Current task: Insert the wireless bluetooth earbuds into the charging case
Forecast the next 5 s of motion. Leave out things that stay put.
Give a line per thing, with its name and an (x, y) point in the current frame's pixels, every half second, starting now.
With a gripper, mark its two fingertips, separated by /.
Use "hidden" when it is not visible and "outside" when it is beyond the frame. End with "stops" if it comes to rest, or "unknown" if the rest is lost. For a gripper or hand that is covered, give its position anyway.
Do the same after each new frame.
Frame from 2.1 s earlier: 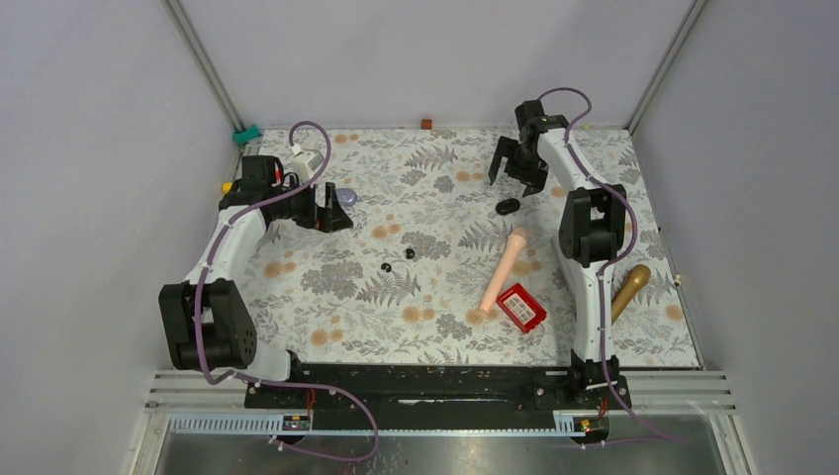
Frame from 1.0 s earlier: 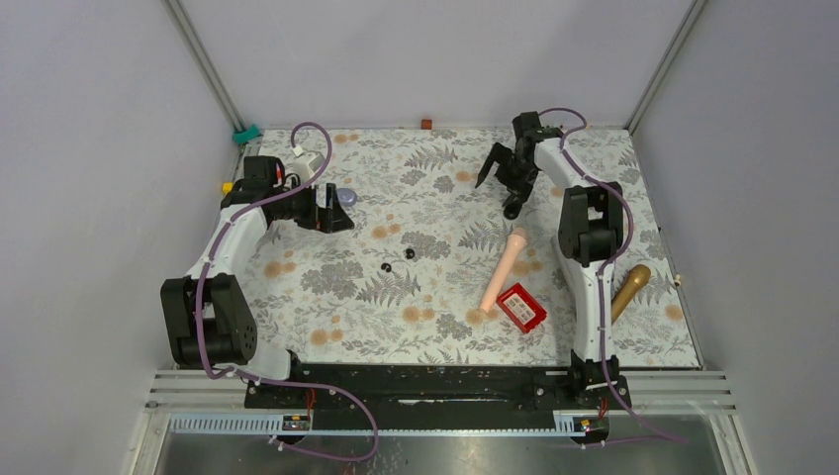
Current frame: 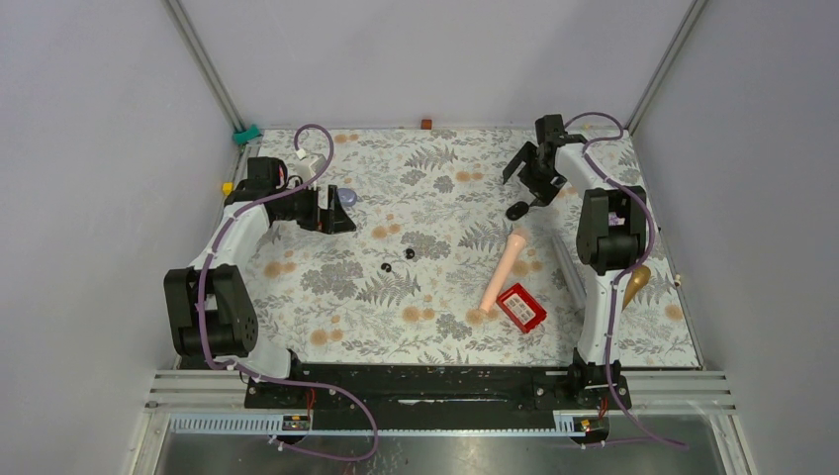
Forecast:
black oval charging case: (516, 210) (511, 210) (493, 209) (472, 209) (467, 209) (467, 209) (467, 209) (459, 214) (449, 223) (443, 230) (441, 231)
robot's right gripper: (506, 184)/(531, 204) (498, 190)/(523, 210) (476, 195)/(502, 212) (452, 199)/(480, 212) (468, 185)/(501, 190) (463, 182)/(491, 188) (456, 181)/(483, 190) (447, 195)/(471, 204) (421, 211)/(443, 218) (422, 202)/(447, 201) (436, 231)/(461, 234)

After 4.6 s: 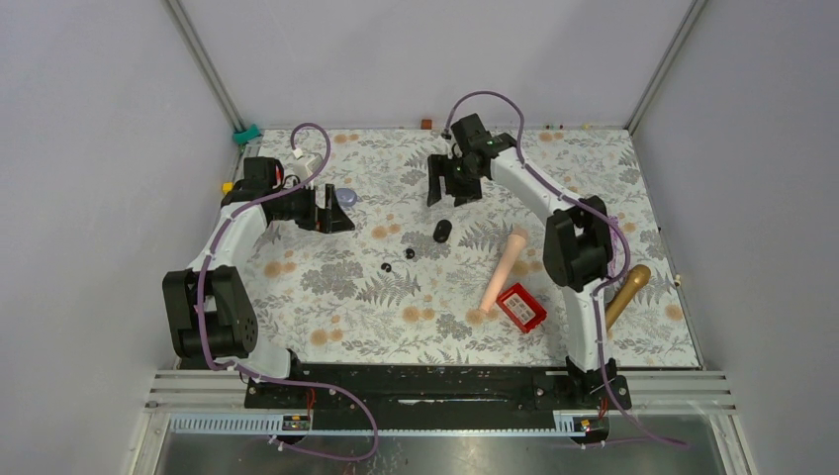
black oval charging case: (442, 231) (441, 231) (439, 231) (438, 231) (434, 233) (435, 237) (441, 249) (446, 257) (444, 260) stops
robot's left gripper: (332, 220)/(354, 225) (331, 219)/(353, 224) (331, 219)/(353, 224) (331, 219)/(353, 224) (331, 219)/(353, 224) (346, 210)/(365, 214) (367, 207)/(384, 209) (363, 218)/(380, 225) (360, 220)/(377, 229) stops
robot's right gripper: (429, 205)/(455, 205) (436, 232)/(460, 235) (425, 224)/(449, 229) (428, 226)/(445, 229) (426, 230)/(439, 230) (428, 230)/(440, 229) (433, 243)/(444, 241) (438, 256)/(451, 252) stops

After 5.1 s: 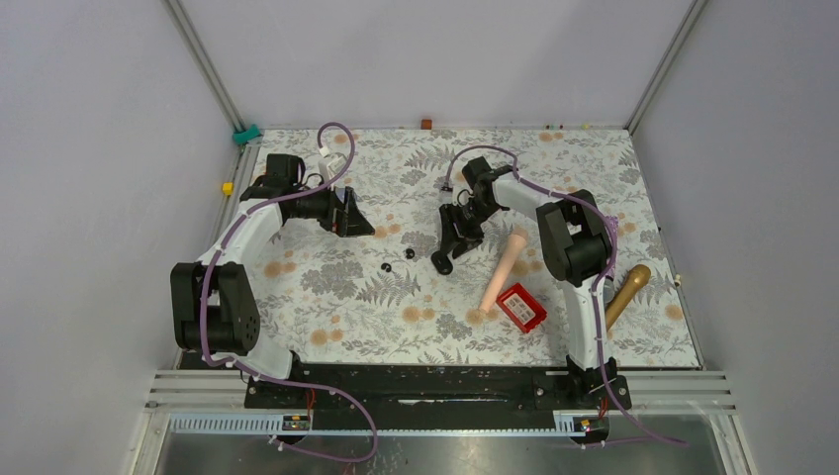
robot's right gripper: (441, 256)/(453, 257) (437, 264)/(449, 264) (434, 268)/(444, 267) (440, 260)/(447, 258) (433, 267)/(440, 262) (433, 268)/(440, 263) (433, 274)/(443, 266) (434, 275)/(444, 268) (433, 275)/(442, 270) (429, 280)/(440, 274) (430, 281)/(438, 275)

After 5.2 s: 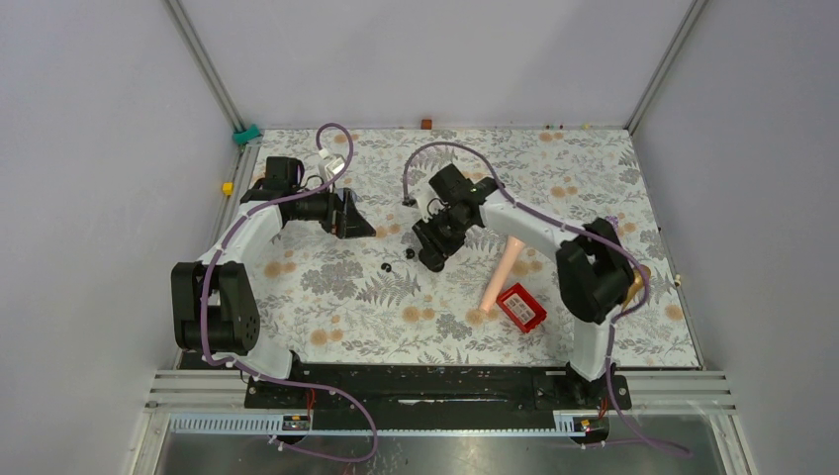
black oval charging case: (431, 260) (434, 233) (436, 244) (432, 247) (431, 252) (432, 256) stops
robot's left gripper: (362, 222)/(376, 231) (394, 226)/(397, 244) (426, 243)/(423, 259) (430, 246)/(429, 256) (430, 247)/(429, 255) (430, 249)/(429, 253) (429, 253)/(429, 257) (430, 255)/(430, 259) stops
robot's right gripper: (430, 267)/(436, 260) (435, 243)/(441, 234) (437, 255)/(442, 245) (430, 260)/(435, 251) (429, 261)/(434, 252) (429, 263)/(433, 253) (437, 256)/(446, 239) (438, 262)/(442, 251) (437, 266)/(440, 257) stops

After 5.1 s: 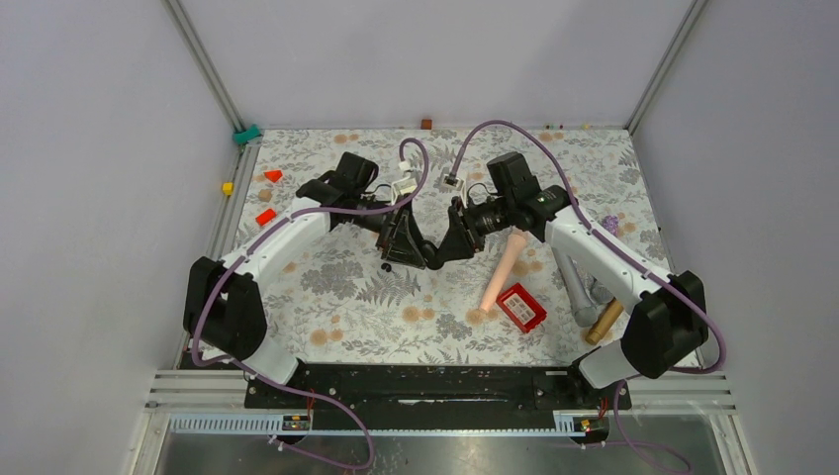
black oval charging case: (430, 257) (429, 254) (429, 253) (431, 248) (412, 242) (387, 236) (362, 229) (352, 228) stops
robot's left gripper: (428, 251)/(427, 265) (431, 257)/(430, 265) (431, 258)/(430, 263) (430, 255)/(430, 260) (428, 257)/(428, 262) (391, 214)/(393, 221) (357, 227)/(360, 234) (356, 233)/(358, 240) stops
robot's right gripper: (435, 259)/(437, 254) (433, 255)/(435, 250) (433, 255)/(434, 250) (439, 246)/(444, 239) (448, 236)/(459, 220) (444, 215)/(458, 201) (425, 227)/(438, 226) (406, 251)/(415, 251) (412, 251)/(418, 252) (393, 242)/(401, 241) (404, 249)/(412, 246)

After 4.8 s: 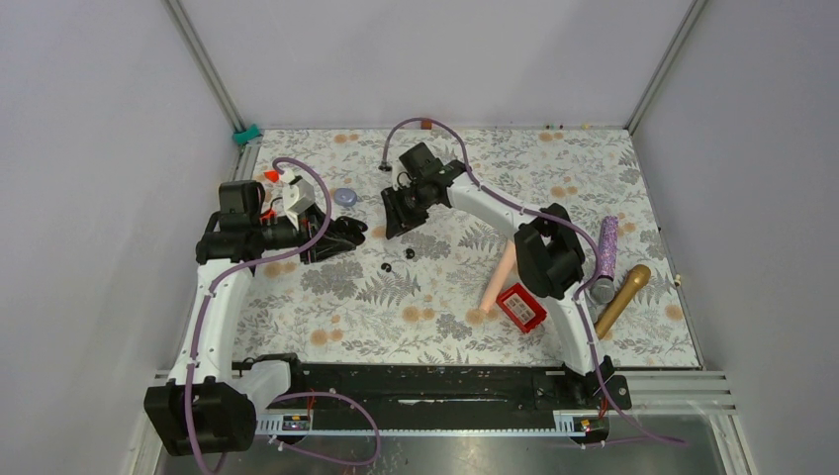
robot's right gripper: (388, 237)/(397, 234) (410, 250)/(418, 248) (401, 254)/(410, 250) (372, 257)/(384, 250) (380, 267)/(389, 261) (381, 277)/(388, 269) (393, 276)/(396, 272) (387, 255)/(392, 249) (391, 265)/(396, 259) (382, 275)/(388, 270) (373, 284)/(378, 279)

